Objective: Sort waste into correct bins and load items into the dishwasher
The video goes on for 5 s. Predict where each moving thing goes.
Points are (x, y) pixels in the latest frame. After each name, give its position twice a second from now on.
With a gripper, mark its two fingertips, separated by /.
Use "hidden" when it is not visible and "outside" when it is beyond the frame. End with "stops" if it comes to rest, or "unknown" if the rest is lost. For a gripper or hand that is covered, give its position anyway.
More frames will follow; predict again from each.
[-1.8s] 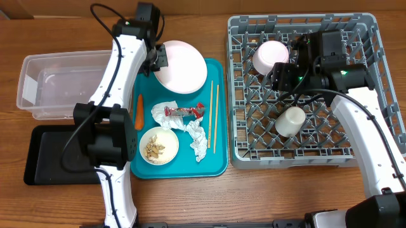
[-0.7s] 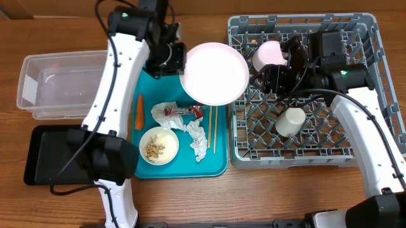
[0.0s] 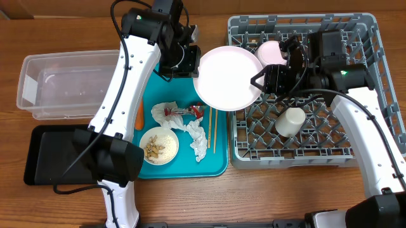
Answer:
pink plate: (228, 79) (230, 78) (230, 78) (243, 67) (266, 52) (275, 52) (271, 62) (266, 73) (269, 75) (269, 76) (266, 72)
robot's left gripper: (197, 74)/(197, 74) (198, 75)/(198, 75) (195, 77)/(207, 76) (189, 75)/(205, 73) (186, 74)/(203, 72) (177, 74)/(197, 73) (172, 75)/(194, 75) (168, 75)/(192, 75) stops
robot's right gripper: (252, 82)/(264, 84) (257, 82)/(261, 83) (260, 80)/(260, 80) (272, 71)/(272, 71) (300, 60)/(301, 60) (312, 56)/(312, 56) (303, 57)/(304, 57) (296, 69)/(297, 69) (303, 69)/(303, 69) (298, 75)/(298, 75) (288, 83)/(289, 82)

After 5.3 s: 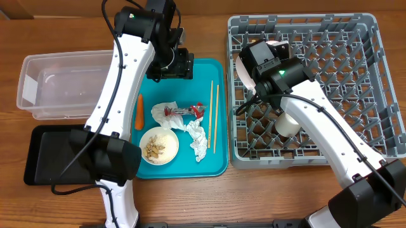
pink plate: (263, 70) (261, 52) (308, 40) (320, 46) (332, 51) (324, 56) (307, 63) (285, 70) (273, 72) (271, 77) (271, 85)
robot's right gripper: (288, 83)/(288, 83) (301, 62)/(301, 62) (364, 60)/(364, 60) (381, 67)/(381, 67) (361, 69)/(361, 69) (353, 75)/(353, 75) (333, 82)/(333, 82) (311, 91)/(311, 91) (300, 93)/(300, 93) (299, 97)/(299, 97) (298, 101)/(298, 101)

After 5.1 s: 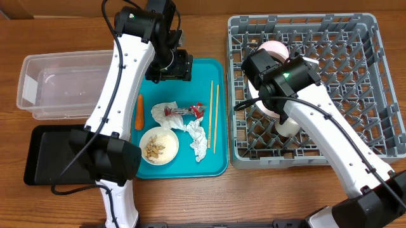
pink plate: (271, 86) (274, 90) (276, 93) (279, 96) (280, 95) (282, 94) (283, 92) (293, 84) (298, 76) (285, 82) (280, 87)
robot's left gripper: (167, 79)/(190, 78) (167, 79)/(190, 78) (166, 79)/(190, 78) (166, 79)/(190, 78) (166, 80)/(190, 80) (166, 80)/(190, 80) (166, 80)/(190, 80) (165, 80)/(188, 80) (162, 77)/(186, 77) (154, 75)/(178, 75) (154, 75)/(178, 75)
robot's right gripper: (298, 101)/(298, 102) (302, 108)/(302, 108) (298, 108)/(302, 110) (293, 106)/(301, 109) (321, 79)/(332, 86) (313, 97)/(322, 104) (308, 106)/(308, 106) (343, 76)/(343, 76) (335, 90)/(335, 90) (314, 96)/(314, 96) (301, 100)/(301, 100)

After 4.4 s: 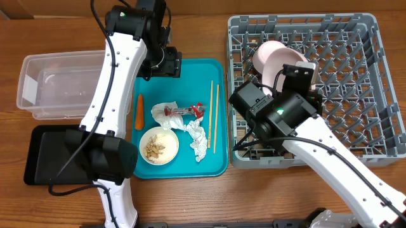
pink plate: (285, 80) (281, 86) (277, 91) (275, 94) (275, 94) (274, 96) (272, 101) stops
robot's left gripper: (154, 75)/(178, 75) (154, 75)/(178, 75) (154, 75)/(178, 75) (154, 75)/(178, 75) (154, 75)/(178, 75) (154, 75)/(178, 75) (154, 75)/(178, 75) (153, 78)/(177, 78) (150, 87)/(175, 87) (159, 98)/(174, 98) (150, 127)/(172, 128)
robot's right gripper: (315, 95)/(316, 95) (303, 99)/(303, 99) (298, 102)/(298, 102) (301, 100)/(301, 101) (301, 101)/(301, 101) (292, 102)/(301, 103) (276, 103)/(299, 106) (258, 88)/(291, 93) (280, 85)/(320, 93) (312, 88)/(353, 104) (324, 88)/(364, 107)

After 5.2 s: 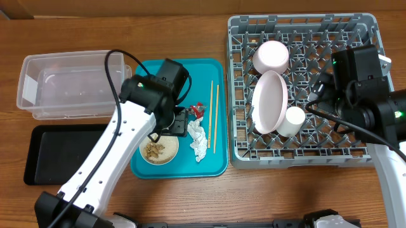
red and silver wrapper: (185, 111) (189, 111) (192, 111) (192, 111) (192, 111) (192, 111) (192, 111) (192, 110) (193, 101) (192, 101) (192, 105)
robot's left gripper: (157, 129)/(179, 129) (166, 111)/(196, 118) (172, 113)/(193, 120) (171, 100)/(196, 107) (170, 102)/(197, 109) (170, 96)/(197, 104) (169, 97)/(197, 104) (170, 100)/(197, 108) (172, 107)/(192, 112) (167, 79)/(192, 92) (177, 84)/(196, 106)

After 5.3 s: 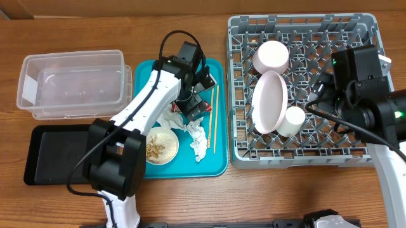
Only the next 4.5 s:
red and silver wrapper: (192, 108) (191, 107) (186, 103) (160, 83) (100, 77) (65, 84) (65, 90) (79, 92) (92, 92) (91, 93)
robot's left gripper: (178, 91)/(195, 113) (181, 101)/(193, 119) (185, 109)/(185, 110) (179, 70)/(179, 71) (100, 59)/(100, 59) (65, 75)/(65, 75) (67, 75)/(67, 75) (62, 83)/(79, 73) (82, 91)/(105, 75) (135, 95)/(165, 87)

